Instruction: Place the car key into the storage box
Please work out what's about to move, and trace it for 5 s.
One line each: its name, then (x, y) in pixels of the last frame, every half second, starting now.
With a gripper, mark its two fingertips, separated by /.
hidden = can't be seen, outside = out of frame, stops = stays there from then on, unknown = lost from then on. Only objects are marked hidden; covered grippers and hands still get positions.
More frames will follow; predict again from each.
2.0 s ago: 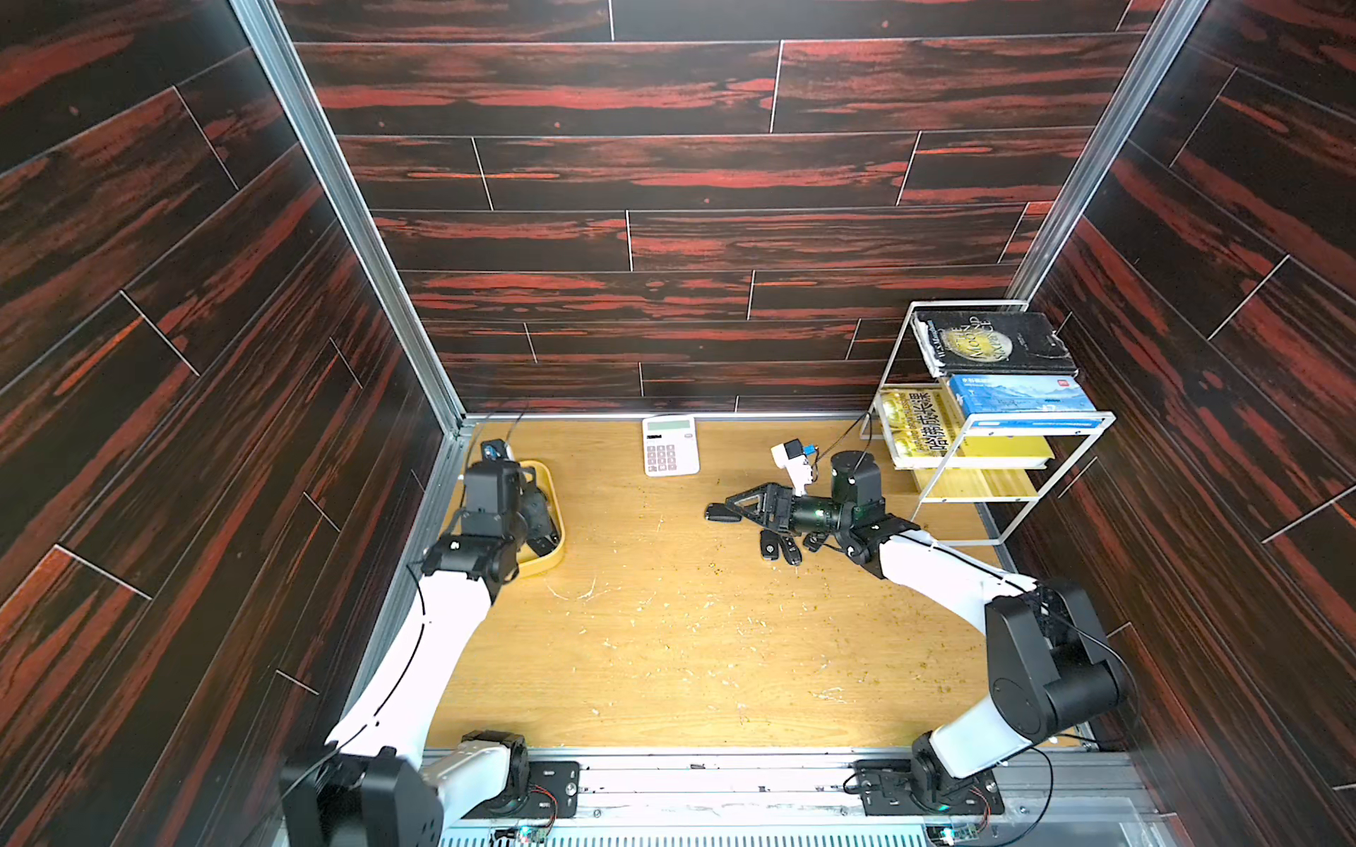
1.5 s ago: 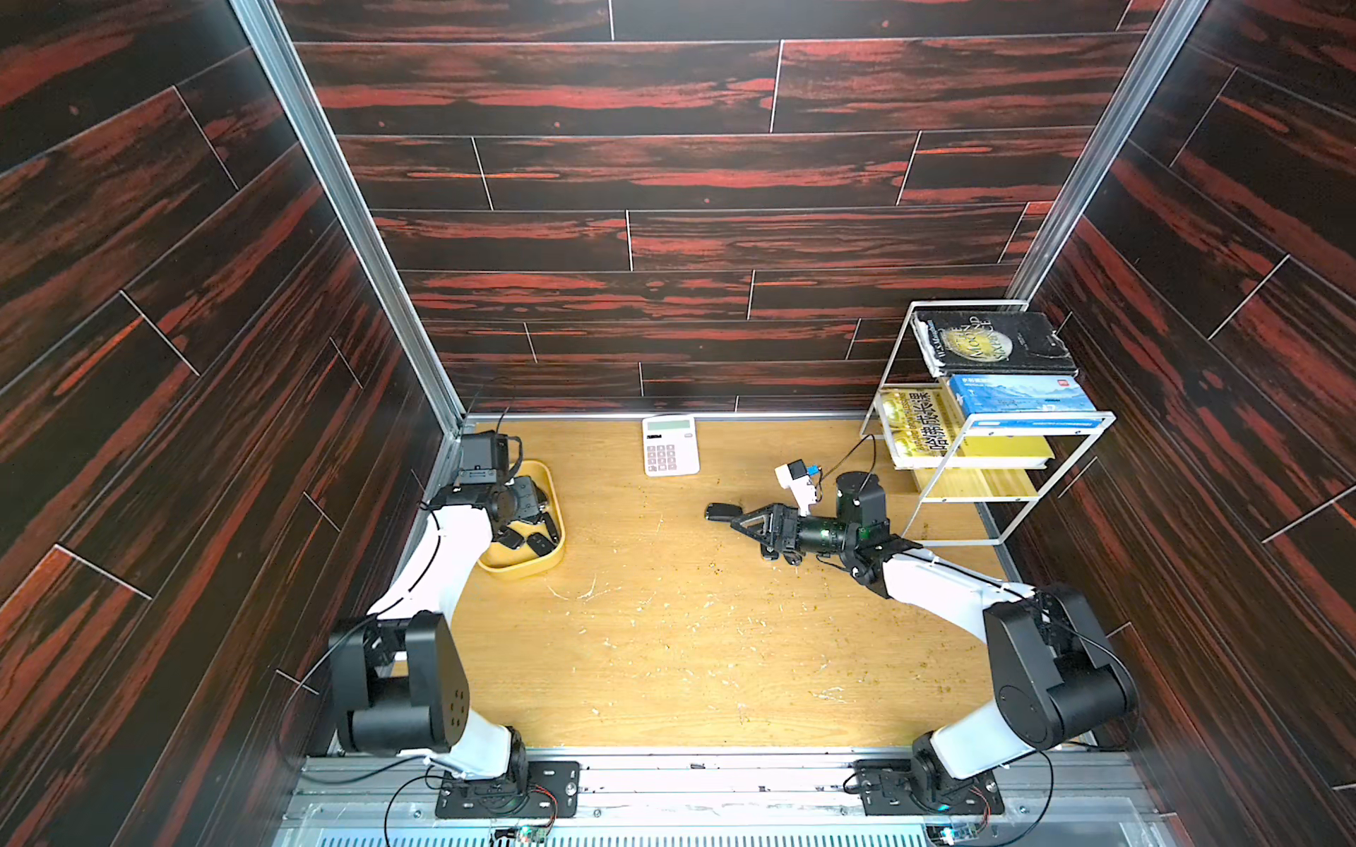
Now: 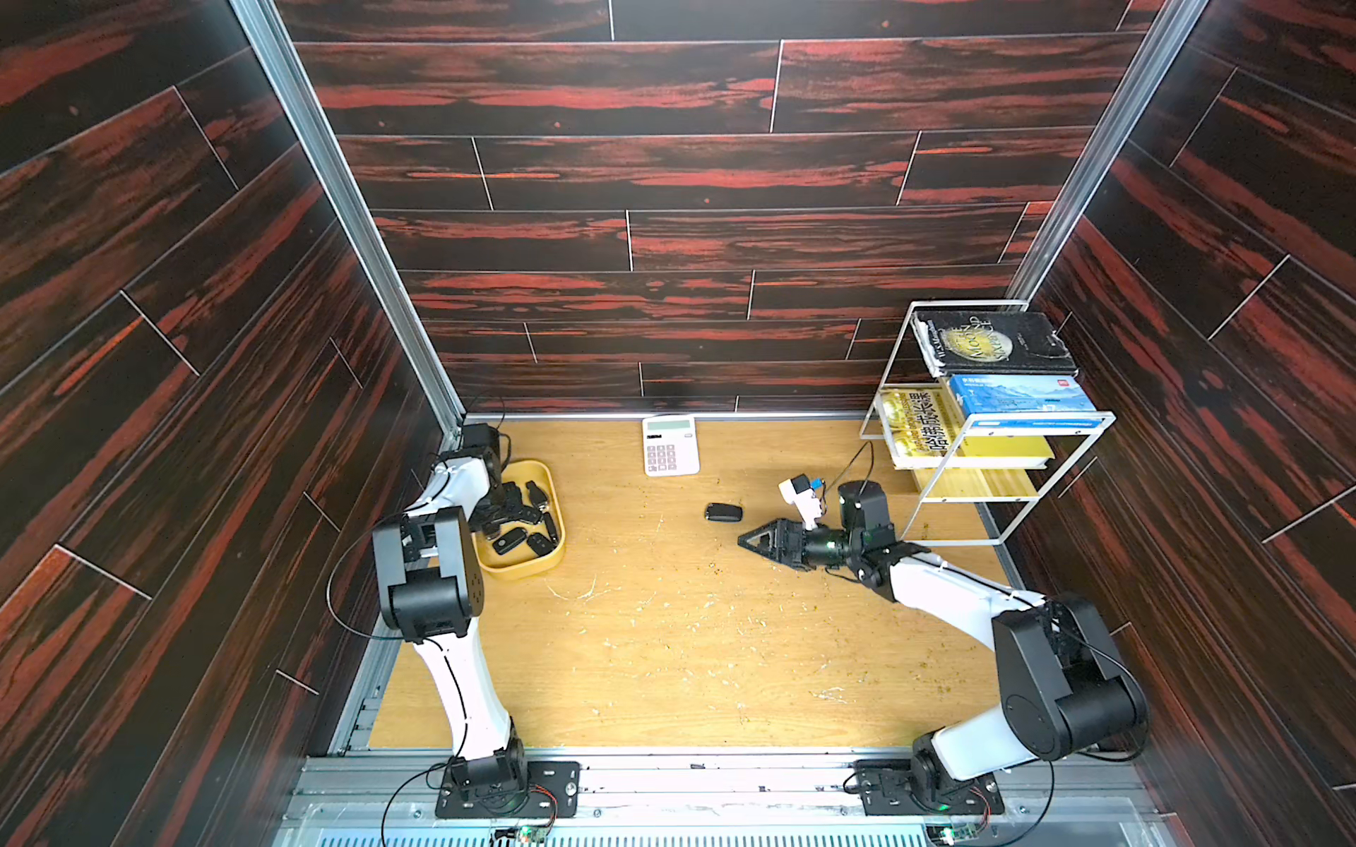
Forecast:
black car key: hidden hidden (816, 538) (816, 538) (816, 538) (817, 539) (818, 539) (818, 538) (810, 533) (792, 522) (764, 505)
robot's left gripper: (480, 527)/(513, 518) (481, 529)/(529, 514) (488, 475)/(531, 446) (532, 468)/(566, 440) (545, 475)/(579, 448) (548, 474)/(582, 448) (551, 481)/(585, 455) (560, 485)/(595, 462) (612, 508)/(652, 496) (659, 522)/(697, 517) (699, 515)/(735, 517)
robot's right gripper: (739, 541)/(758, 549) (739, 534)/(768, 544) (770, 527)/(815, 533) (796, 533)/(840, 544) (801, 536)/(836, 548) (810, 538)/(838, 550) (810, 530)/(832, 540) (811, 527)/(827, 534) (802, 532)/(818, 540) (789, 509)/(804, 518) (751, 483)/(765, 492)

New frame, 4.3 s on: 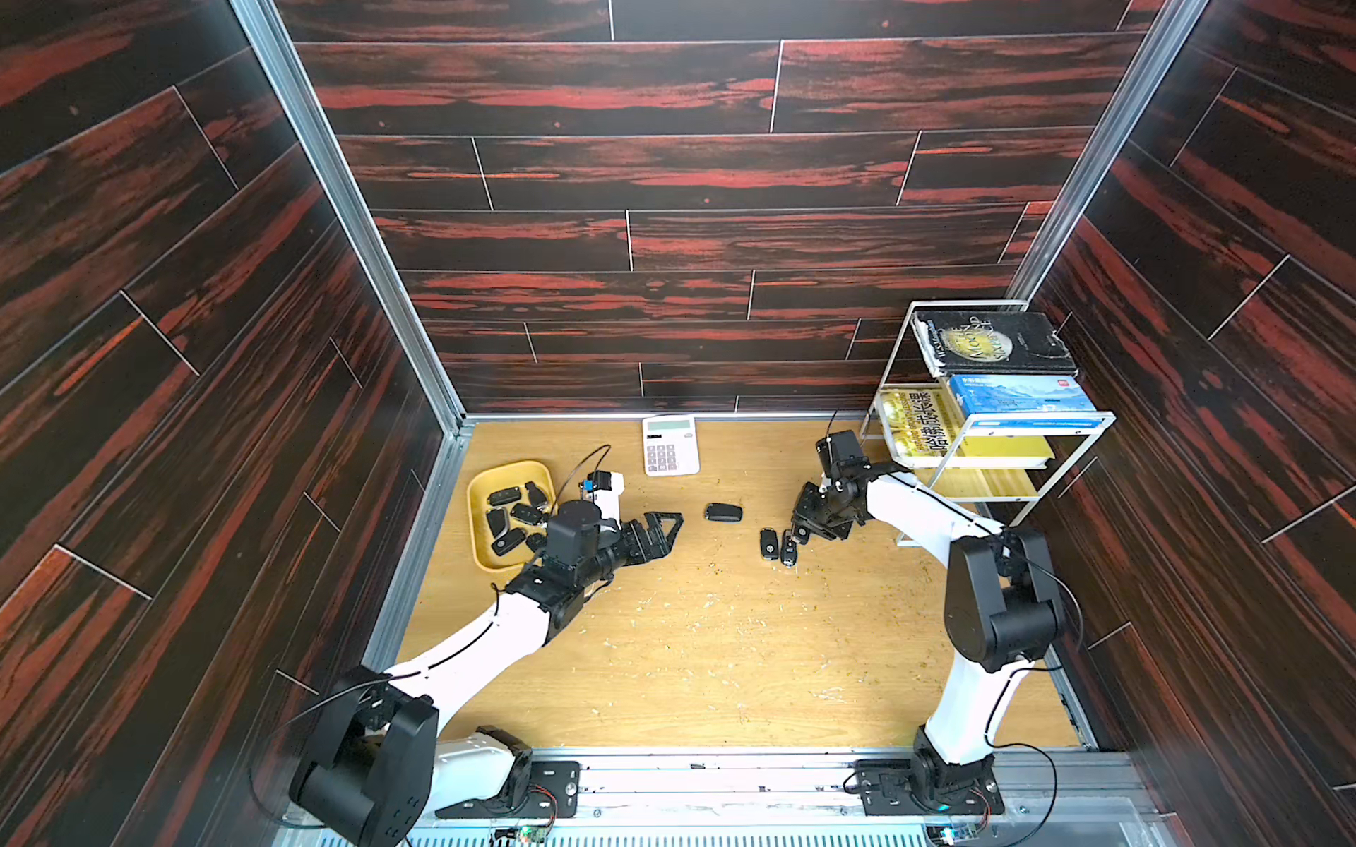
black car key: (803, 529) (771, 508) (750, 498) (742, 509) (736, 515) (735, 515) (733, 515) (731, 513) (731, 512) (688, 497) (607, 489)
robot's left gripper: (643, 526)/(680, 517) (691, 512)/(726, 512) (713, 524)/(755, 537) (714, 524)/(759, 542) (712, 519)/(748, 534) (720, 514)/(749, 525) (725, 516)/(750, 525) (729, 515)/(742, 520) (730, 516)/(741, 519) (715, 517)/(726, 520) (598, 505)/(610, 505)
robot's right gripper: (794, 519)/(809, 528) (763, 495)/(777, 505) (740, 481)/(753, 491) (727, 496)/(739, 507) (727, 500)/(739, 511) (729, 509)/(741, 520) (729, 507)/(739, 517) (729, 501)/(738, 512) (726, 499)/(739, 514) (714, 482)/(736, 505) (705, 473)/(729, 498)

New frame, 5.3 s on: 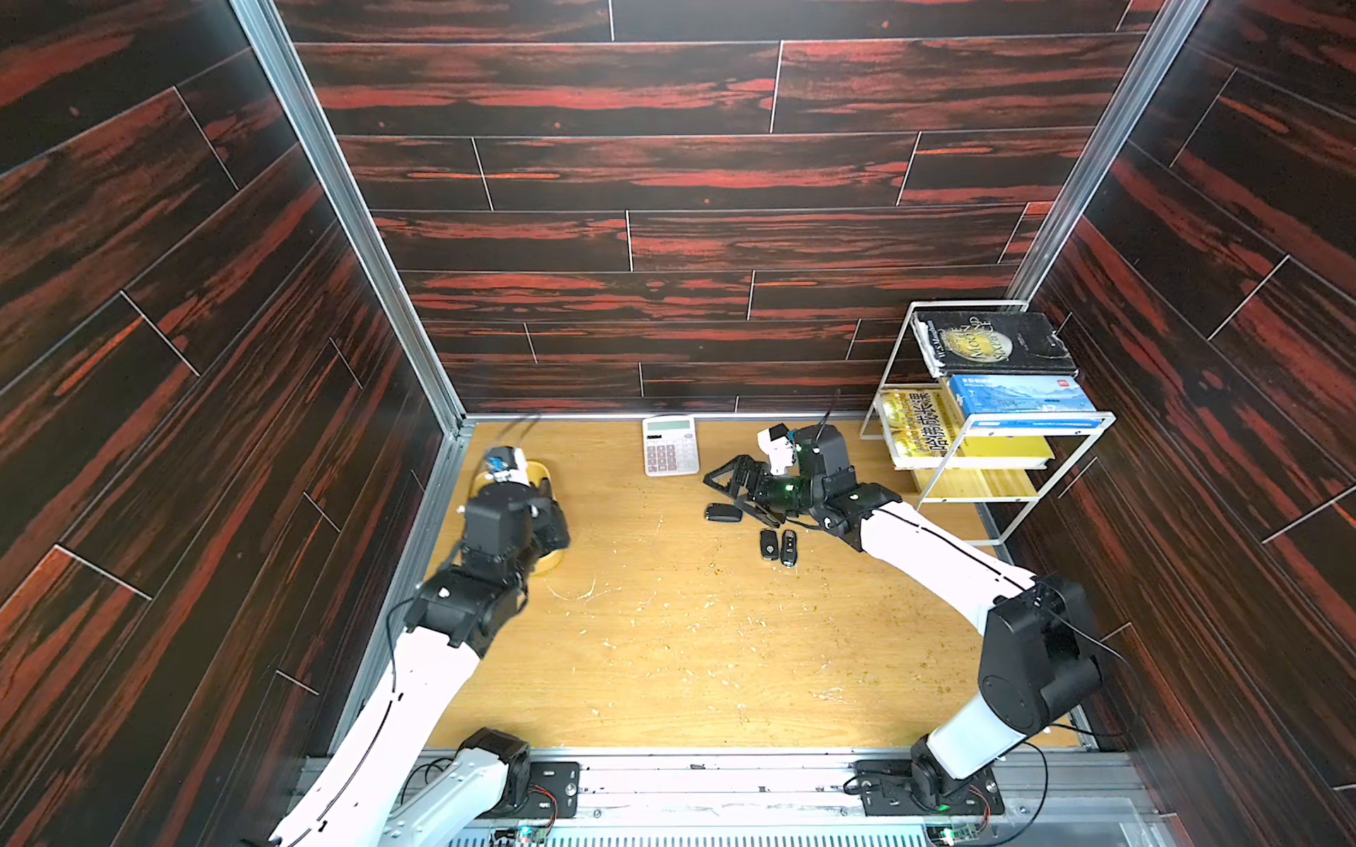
black car key: (545, 491) (519, 498) (515, 510) (516, 518) (518, 522) (519, 525) (519, 525) (519, 525) (519, 525) hidden hidden
robot's left gripper: (538, 501)/(550, 498) (507, 523)/(518, 519) (503, 511)/(513, 508) (499, 524)/(509, 521) (498, 529)/(520, 522) (488, 533)/(536, 518) (485, 507)/(532, 481) (513, 474)/(556, 456) (521, 485)/(562, 469) (532, 498)/(571, 481) (535, 500)/(574, 484)
robot's right gripper: (705, 479)/(734, 501) (713, 520)/(737, 530) (715, 548)/(734, 552) (715, 551)/(733, 554) (716, 552)/(733, 555) (717, 555)/(735, 559) (725, 550)/(746, 554) (752, 525)/(792, 530) (786, 549)/(826, 552) (785, 543)/(813, 546) (780, 534)/(807, 538)

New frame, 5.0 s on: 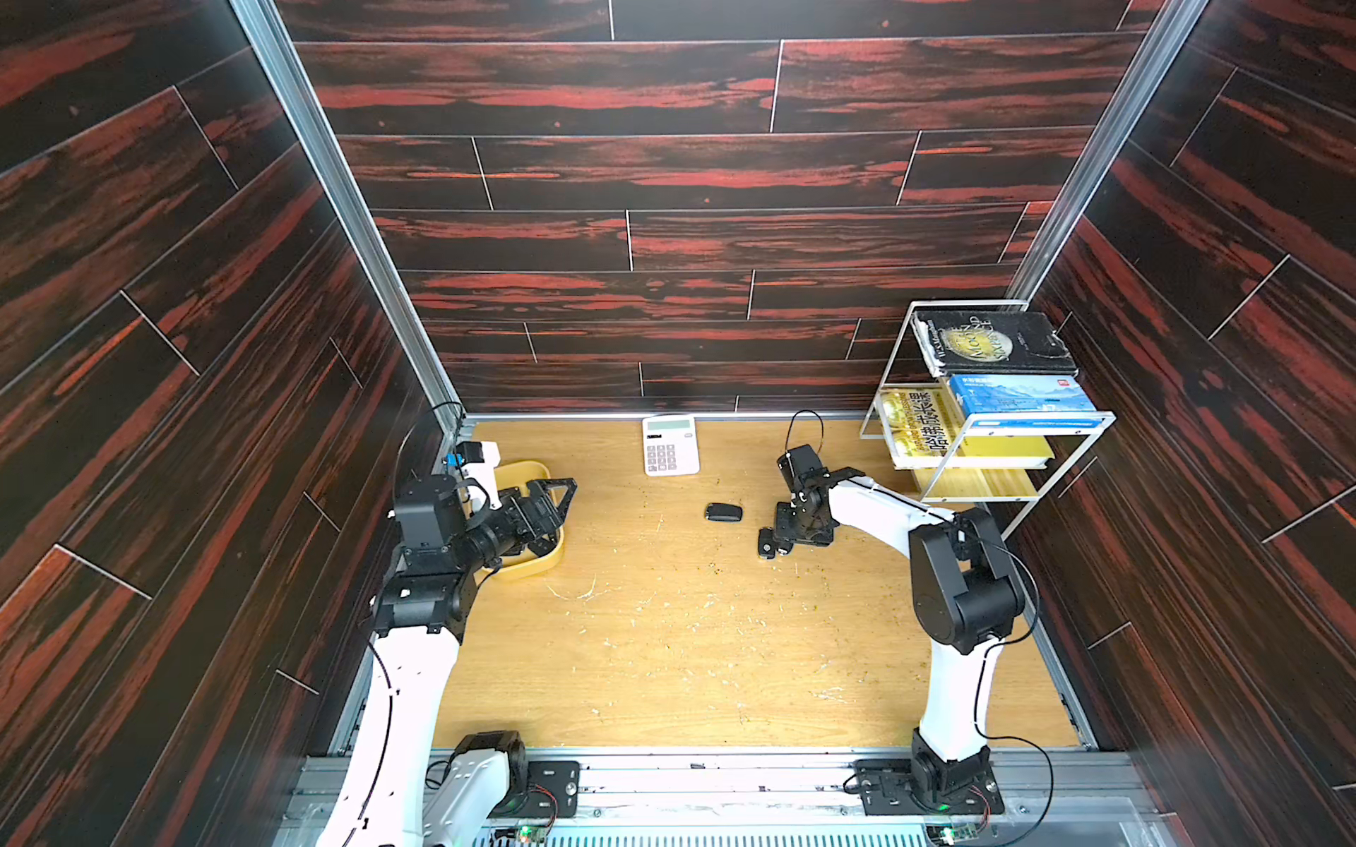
robot's left gripper: (535, 500)/(574, 484) (537, 502)/(575, 485) (539, 502)/(577, 485) (575, 511)/(613, 500) (631, 526)/(672, 531) (686, 539)/(730, 563) (727, 544)/(774, 578) (742, 543)/(781, 574) (745, 544)/(776, 567) (744, 534)/(776, 557) (744, 531)/(769, 547)
robot's right gripper: (780, 534)/(807, 538) (781, 531)/(800, 534) (783, 530)/(799, 533) (784, 527)/(796, 530) (786, 519)/(799, 523) (784, 518)/(796, 523) (764, 525)/(775, 531) stops

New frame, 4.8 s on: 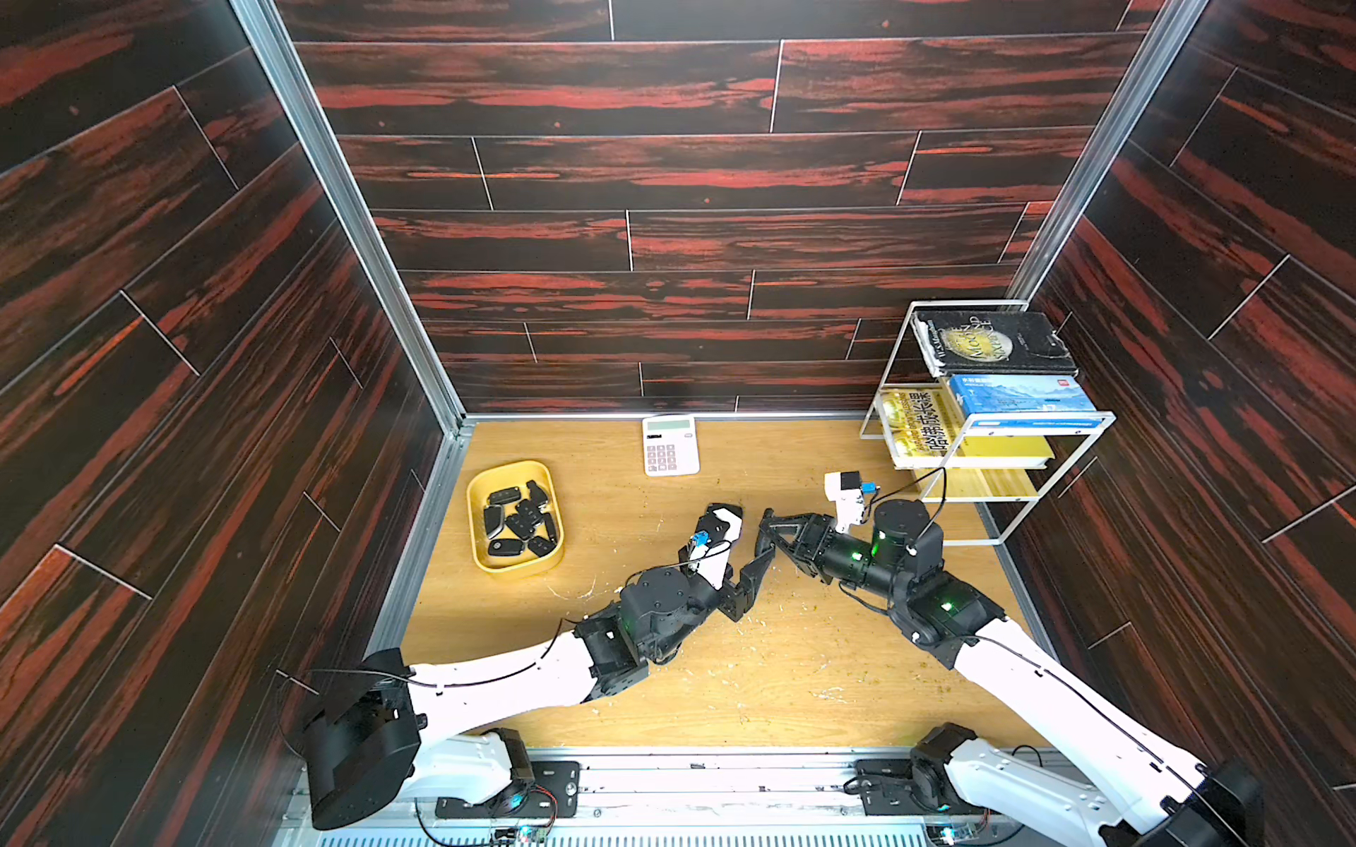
black car key with silver trim: (765, 531) (763, 529) (761, 525) (759, 525) (757, 527) (737, 526) (637, 484) (551, 468) hidden hidden hidden
robot's left gripper: (742, 532)/(772, 553) (745, 532)/(771, 548) (749, 534)/(769, 546) (752, 535)/(766, 543) (754, 534)/(765, 541) (736, 540)/(748, 546) (625, 500)/(637, 502) (544, 483)/(556, 481) (527, 519)/(539, 517) (515, 516)/(525, 513) (509, 510)/(520, 507)
robot's right gripper: (761, 524)/(766, 531) (760, 521)/(764, 529) (758, 517)/(759, 525) (757, 516)/(757, 524) (753, 510)/(755, 524) (732, 494)/(736, 519) (731, 493)/(736, 519) (713, 520)/(723, 537) (699, 565)/(715, 558) (696, 589)/(715, 573) (698, 594)/(717, 578)

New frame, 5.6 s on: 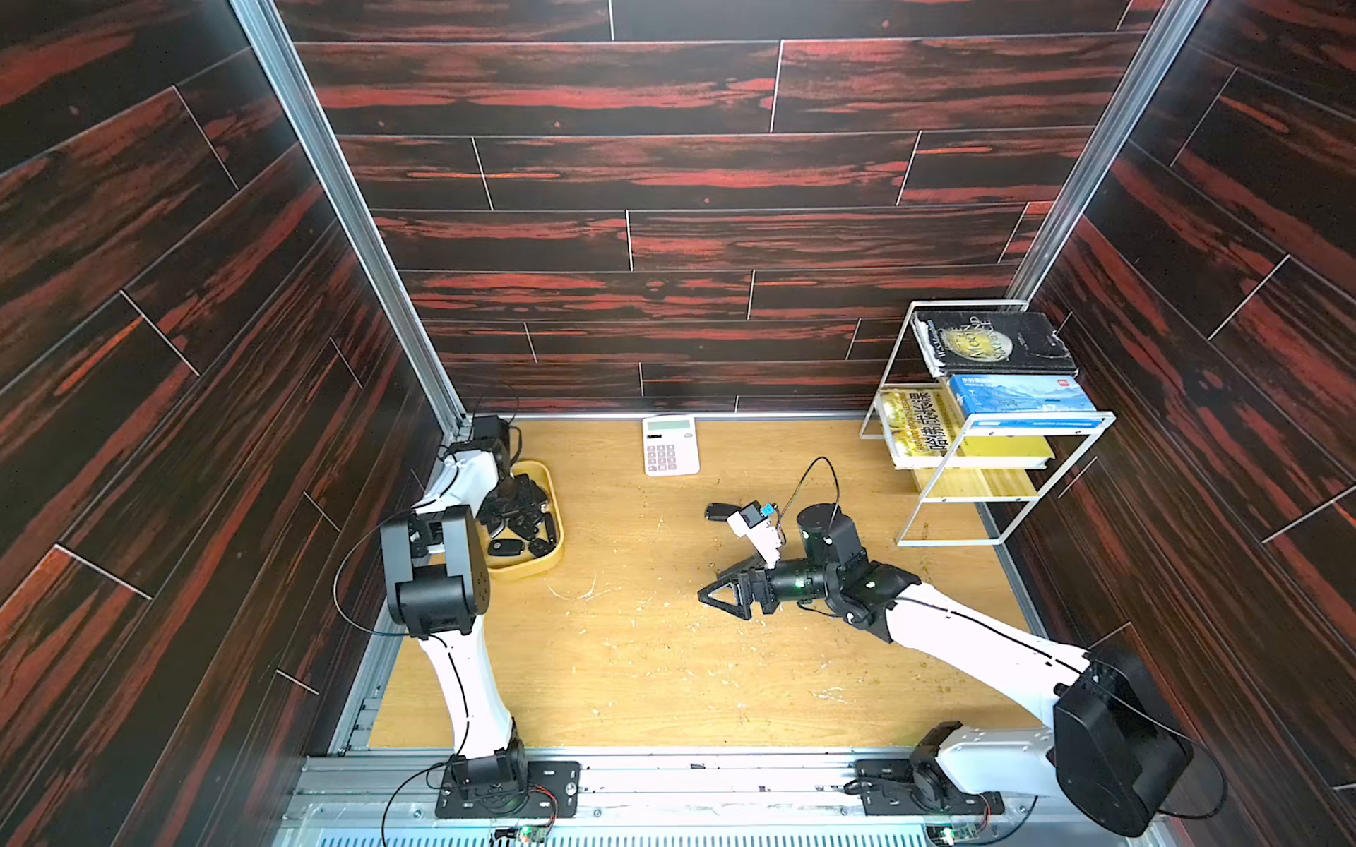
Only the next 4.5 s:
robot's left gripper: (499, 518)/(528, 510) (496, 517)/(543, 500) (497, 474)/(542, 450) (556, 484)/(593, 471) (569, 501)/(602, 490) (572, 503)/(604, 491) (574, 502)/(606, 491) (576, 504)/(607, 493) (579, 507)/(610, 495) (630, 531)/(667, 535)
robot's right gripper: (699, 597)/(717, 581) (702, 593)/(726, 576) (701, 553)/(738, 539) (722, 530)/(771, 525) (749, 536)/(795, 538) (748, 540)/(784, 543) (749, 536)/(780, 540) (756, 534)/(775, 536) stops

